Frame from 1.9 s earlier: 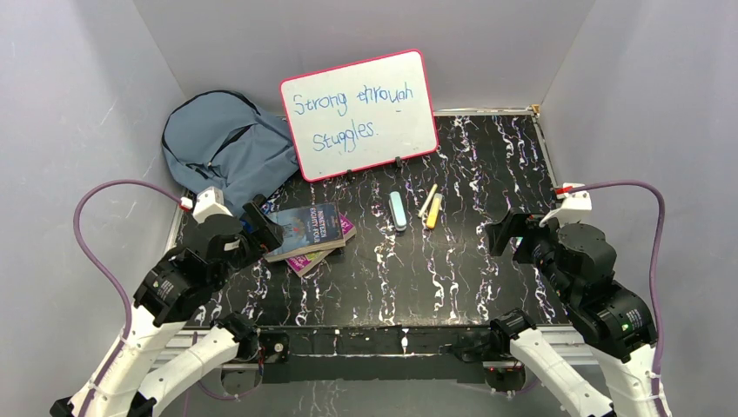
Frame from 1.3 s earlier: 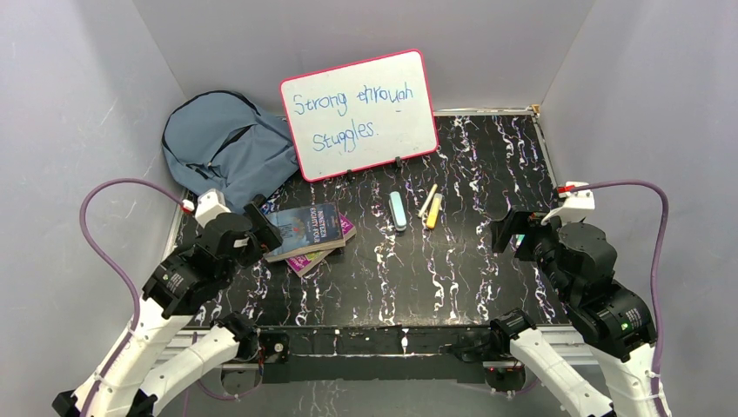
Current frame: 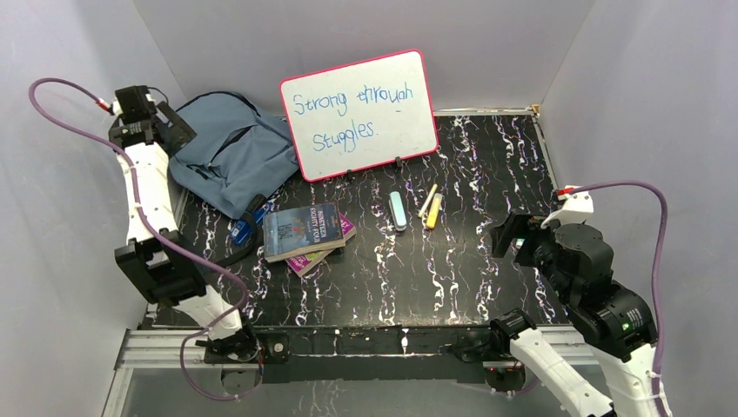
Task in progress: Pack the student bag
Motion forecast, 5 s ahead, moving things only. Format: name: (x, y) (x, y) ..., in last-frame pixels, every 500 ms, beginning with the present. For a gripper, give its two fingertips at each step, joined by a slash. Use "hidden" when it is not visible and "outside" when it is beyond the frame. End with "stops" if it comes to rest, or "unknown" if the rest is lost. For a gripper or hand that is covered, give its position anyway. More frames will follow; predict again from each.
blue backpack: (231, 150) (231, 150) (231, 150) (231, 150) (231, 150) (231, 150) (231, 151) (231, 151) (214, 140) (260, 144) (309, 149)
robot's left gripper: (158, 165)/(187, 140) (146, 162)/(182, 150) (170, 172)/(202, 162) (182, 186)/(208, 168) (200, 199)/(219, 174) (195, 204)/(210, 177) (204, 204)/(216, 183) (213, 192)/(214, 190) (190, 151)/(191, 150) (188, 111)/(190, 110) (273, 82)/(275, 83)
robot's right gripper: (492, 227)/(530, 231) (470, 231)/(504, 234) (457, 225)/(490, 228) (447, 221)/(479, 224) (447, 222)/(479, 225) (447, 222)/(478, 226) (446, 223)/(477, 226) (446, 223)/(476, 226) (448, 227)/(479, 230) (453, 230)/(483, 232) (441, 217)/(470, 215)

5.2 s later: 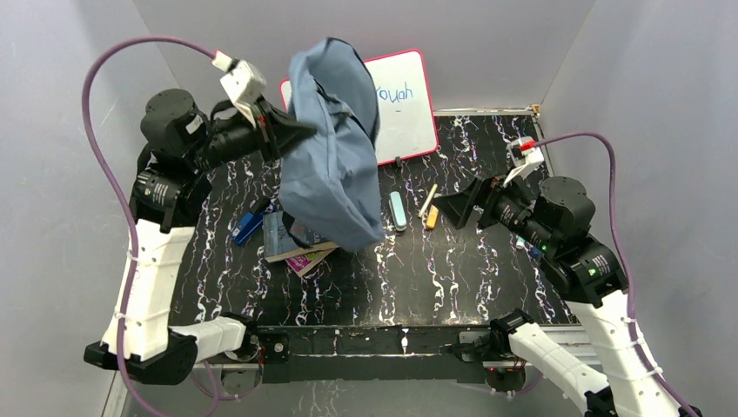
blue backpack: (332, 151) (334, 187) (336, 207) (339, 218) (340, 211) (343, 173) (334, 174) (330, 201) (337, 212) (335, 220) (340, 224)
robot's left gripper: (314, 125)/(315, 127) (330, 165)/(331, 168) (331, 198)/(332, 201) (330, 211)/(330, 214) (331, 212)/(331, 215) (296, 196)/(299, 201) (264, 183)/(295, 209) (248, 160)/(278, 183) (285, 145)/(317, 145) (291, 162)/(317, 156) (312, 171)/(322, 169)
robot's right gripper: (434, 197)/(461, 190) (419, 183)/(444, 158) (404, 167)/(421, 133) (401, 161)/(405, 125) (398, 149)/(398, 148) (405, 103)/(405, 103) (341, 110)/(341, 110) (330, 147)/(330, 147) (333, 165)/(333, 165) (329, 170)/(329, 170) (330, 174)/(330, 174)

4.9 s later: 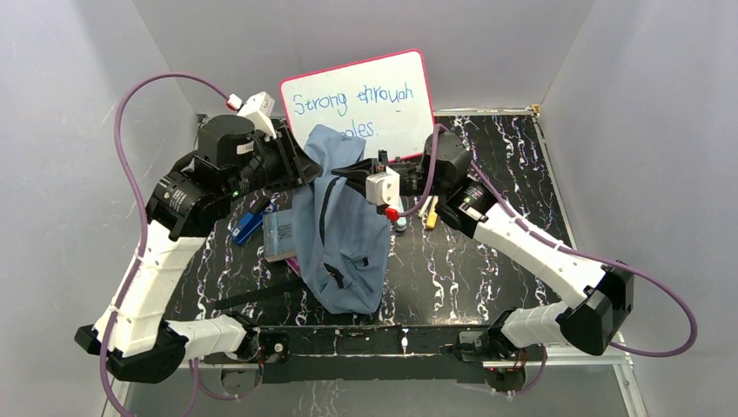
blue backpack: (340, 225) (337, 220) (342, 204) (340, 163) (335, 148) (330, 133) (320, 160) (319, 187) (330, 180) stops
robot's left gripper: (310, 171)/(322, 168) (319, 165)/(322, 165) (324, 151)/(326, 151) (320, 108)/(323, 107) (342, 86)/(344, 86) (318, 61)/(321, 61) (290, 108)/(292, 108) (312, 131)/(315, 132) stops
robot's right gripper: (330, 174)/(330, 174) (354, 189)/(357, 169) (403, 224)/(417, 211) (426, 245)/(459, 238) (441, 246)/(474, 239) (428, 245)/(460, 238) (420, 249)/(449, 242) (393, 250)/(413, 241) (365, 240)/(378, 229) (338, 261)/(347, 251) (328, 258)/(339, 250)

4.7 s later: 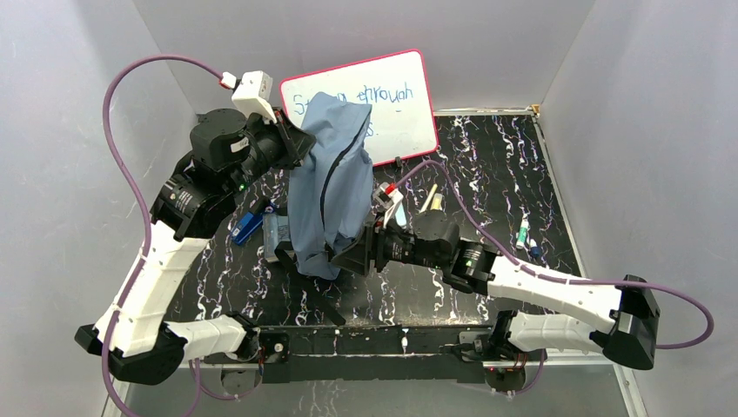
robot's left gripper: (311, 136)/(314, 136) (311, 136)/(314, 136) (312, 136)/(315, 136) (311, 139)/(314, 139) (311, 142)/(313, 142) (314, 145)/(317, 145) (325, 156)/(327, 156) stops
robot's right gripper: (331, 260)/(342, 250) (327, 256)/(336, 250) (329, 255)/(332, 253) (330, 252)/(330, 252) (330, 246)/(330, 246) (328, 237)/(328, 237) (330, 209)/(330, 209) (354, 182)/(355, 182) (355, 241)/(369, 232) (336, 244)/(347, 238) (330, 246)/(339, 242)

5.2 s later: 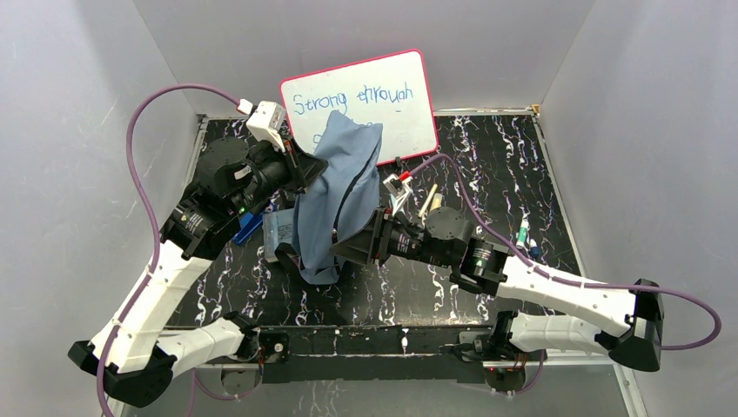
blue backpack: (336, 198) (336, 198) (336, 198) (336, 198) (336, 198) (337, 198) (340, 199) (343, 200) (345, 199) (350, 197) (352, 199)
robot's left gripper: (324, 160)/(327, 161) (325, 160)/(327, 161) (325, 160)/(327, 161) (325, 160)/(327, 161) (325, 160)/(327, 161) (325, 161)/(328, 161) (327, 162)/(330, 163) (334, 166)/(336, 167) (334, 166)/(336, 167) (342, 155)/(344, 156) (314, 138)/(334, 148)
robot's right gripper: (329, 248)/(335, 245) (327, 248)/(332, 246) (325, 245)/(331, 244) (325, 244)/(331, 243) (324, 242)/(329, 241) (334, 240)/(334, 240) (349, 239)/(349, 239) (342, 211)/(342, 211) (362, 183)/(362, 183) (338, 174)/(338, 174) (326, 179)/(326, 179)

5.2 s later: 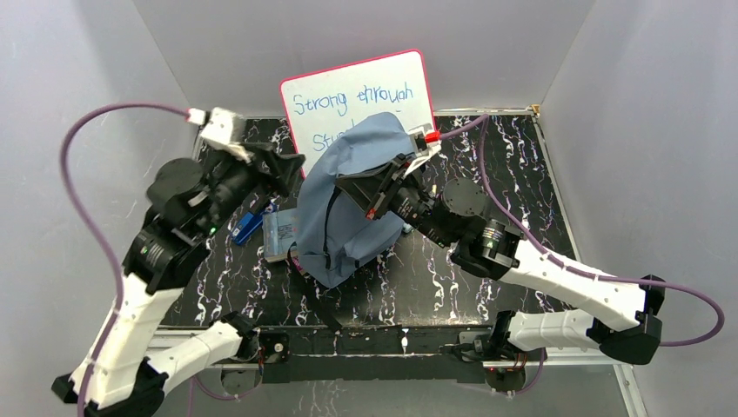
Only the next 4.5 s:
blue backpack: (352, 200) (352, 200) (352, 200) (353, 200) (356, 200) (356, 204) (356, 209) (358, 213) (355, 216) (347, 215)
robot's left gripper: (275, 145)/(304, 154) (308, 182)/(327, 203) (319, 189)/(334, 208) (330, 198)/(332, 200) (329, 201)/(330, 203) (323, 206)/(324, 208) (311, 212)/(312, 214) (302, 216)/(305, 219) (305, 154)/(327, 179) (341, 134)/(360, 158)
robot's right gripper: (337, 177)/(337, 177) (337, 177)/(337, 177) (337, 177)/(337, 177) (348, 175)/(348, 175) (385, 157)/(385, 157) (418, 156)/(418, 156) (437, 166)/(437, 166) (444, 181)/(444, 181) (413, 177)/(413, 177) (385, 169)/(385, 169)

